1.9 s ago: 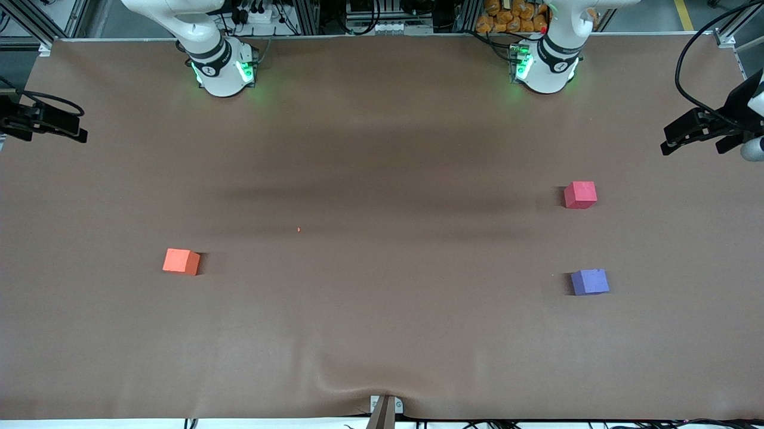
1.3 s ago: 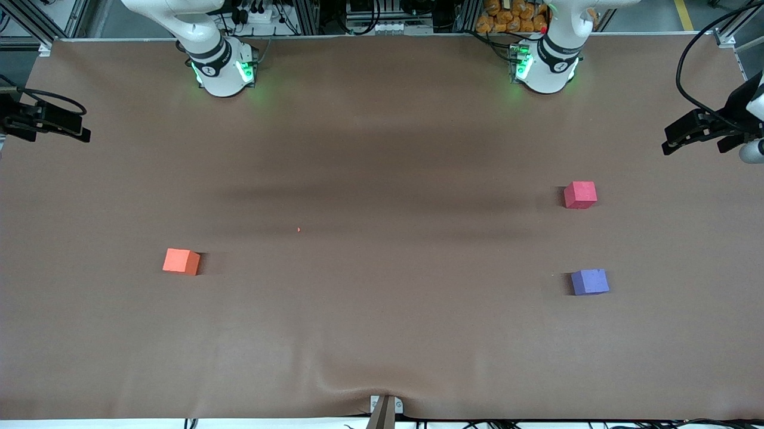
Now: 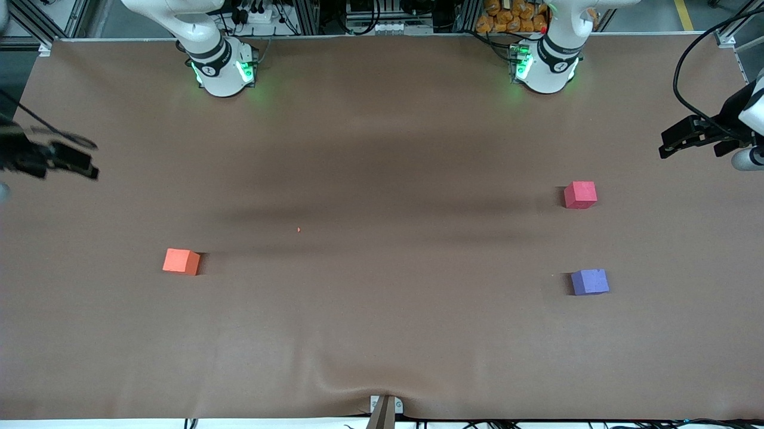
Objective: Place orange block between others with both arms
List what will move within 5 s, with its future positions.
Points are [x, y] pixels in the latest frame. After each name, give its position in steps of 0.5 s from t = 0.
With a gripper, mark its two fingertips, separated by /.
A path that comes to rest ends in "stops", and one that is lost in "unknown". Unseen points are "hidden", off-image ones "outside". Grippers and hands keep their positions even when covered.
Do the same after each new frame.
orange block: [181, 261] [181, 261] [181, 261] [185, 262] [198, 268] [211, 274] [262, 260] [352, 226] [362, 224] stops
robot's left gripper: [663, 155]/[714, 152] [661, 157]/[711, 155] [660, 158]/[710, 155] [660, 158]/[710, 155] [660, 158]/[710, 156] [659, 159]/[709, 156] [659, 159]/[709, 157] [659, 160]/[708, 158] [658, 161]/[707, 159] [649, 163]/[699, 161] [568, 195]/[614, 195]
robot's right gripper: [50, 175]/[97, 175] [108, 237]/[145, 240] [145, 259]/[177, 263] [164, 263]/[193, 267] [171, 265]/[199, 265] [182, 280]/[200, 279] [270, 262]/[290, 262] [347, 223]/[366, 221] [352, 225]/[374, 223] [347, 233]/[378, 230] [293, 226]/[330, 226]

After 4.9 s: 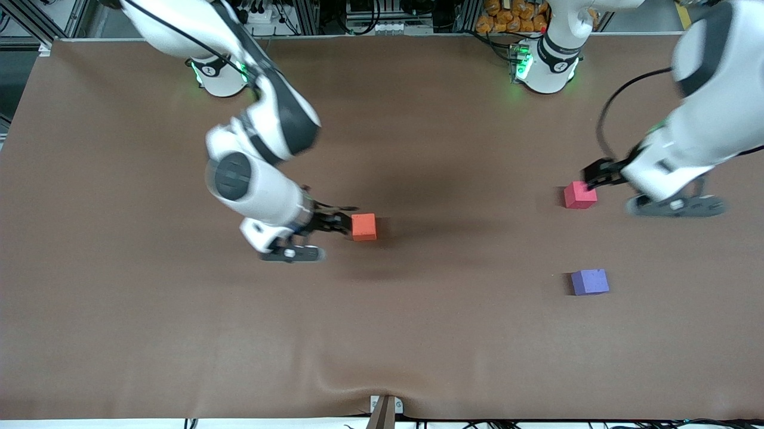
orange block: [364, 226] [364, 226] [364, 226] [364, 226] [364, 226] [364, 225] [378, 226] [428, 231] [527, 229] [597, 229] [607, 237]
robot's left gripper: [587, 188]/[634, 189] [468, 234]/[509, 231] [388, 242]/[424, 237] [353, 234]/[385, 230] [349, 231]/[381, 227] [349, 228]/[378, 225] [360, 232]/[379, 229] [415, 238]/[436, 233] [523, 240]/[546, 234] [591, 227]/[613, 224] [601, 238]/[622, 236]
robot's right gripper: [309, 231]/[344, 230] [205, 196]/[244, 197] [85, 175]/[130, 176] [29, 169]/[76, 171] [31, 169]/[78, 172] [41, 167]/[86, 171] [46, 157]/[90, 161] stops

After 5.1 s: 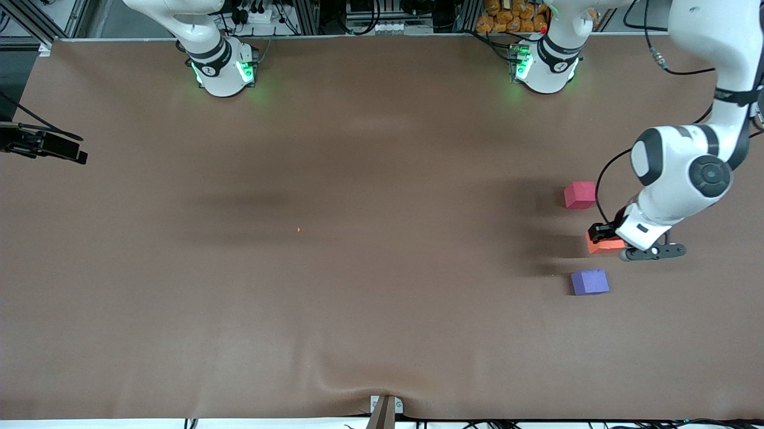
orange block: [604, 241] [595, 243] stops
robot's left gripper: [595, 241]/[615, 239] [584, 242]/[603, 241] [578, 244]/[596, 244] [575, 244]/[594, 244] [579, 246]/[603, 245] [602, 257]/[636, 254] [669, 229]/[713, 225] [690, 184]/[739, 182] [677, 149]/[728, 148] [672, 137]/[722, 137] [677, 138]/[728, 136]

